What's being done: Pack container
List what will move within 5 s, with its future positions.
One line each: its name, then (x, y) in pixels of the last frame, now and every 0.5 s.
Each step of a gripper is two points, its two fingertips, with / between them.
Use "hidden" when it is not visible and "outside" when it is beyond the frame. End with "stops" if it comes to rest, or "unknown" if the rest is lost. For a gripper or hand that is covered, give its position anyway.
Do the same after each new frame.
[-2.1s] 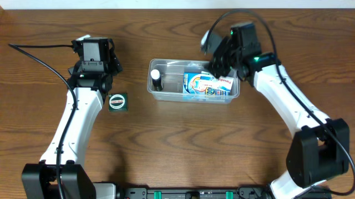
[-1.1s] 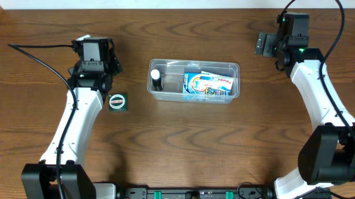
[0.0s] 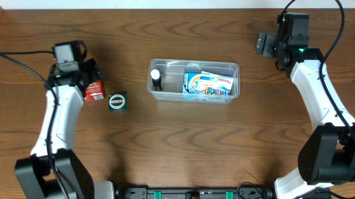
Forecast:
red Panadol box: (94, 91) (94, 91) (94, 91) (94, 92) (90, 85) (119, 61) (160, 60) (174, 69) (172, 77) (172, 84) (172, 84)
robot's left gripper: (63, 81)/(90, 71) (82, 87)/(107, 85) (79, 86)/(104, 84) (84, 89)/(104, 87) (80, 82)/(97, 80) (105, 59)/(123, 58) (157, 58)/(174, 61) (164, 66)/(181, 69) (160, 70)/(181, 73) (160, 69)/(180, 73) (112, 67)/(133, 65)

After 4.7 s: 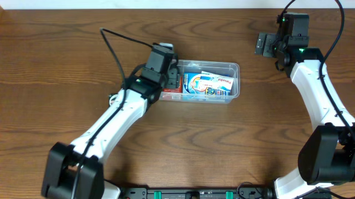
robot's left gripper: (155, 69)/(174, 71) (88, 71)/(116, 65) (100, 92)/(125, 88) (104, 102)/(129, 99) (108, 104)/(127, 102) (108, 104)/(127, 102) (108, 102)/(127, 100) (109, 102)/(127, 100) (107, 102)/(129, 100) (111, 103)/(127, 101) (108, 97)/(125, 95)

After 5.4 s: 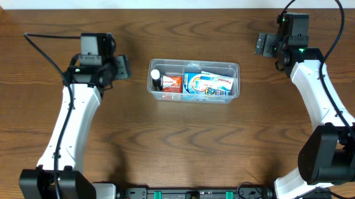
robot's left gripper: (108, 67)/(126, 65) (158, 57)/(176, 60) (178, 71)/(194, 75) (179, 74)/(194, 78) (178, 74)/(193, 77) (180, 76)/(198, 79) (179, 75)/(197, 78) (142, 56)/(166, 55) (87, 53)/(114, 43) stops

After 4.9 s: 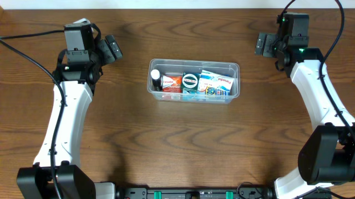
robot's right gripper: (262, 40)/(290, 44) (262, 40)/(290, 44) (253, 38)/(284, 39) (283, 80)/(324, 79) (269, 114)/(303, 112) (256, 104)/(286, 103) (259, 108)/(289, 108) (252, 113)/(282, 109) stops

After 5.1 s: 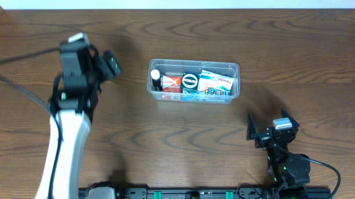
robot's left gripper: (84, 66)/(111, 56) (91, 108)/(116, 99) (90, 114)/(116, 107) (89, 116)/(118, 111) (87, 114)/(118, 112) (87, 113)/(118, 112) (87, 113)/(118, 112) (86, 114)/(117, 112) (83, 115)/(114, 112) stops

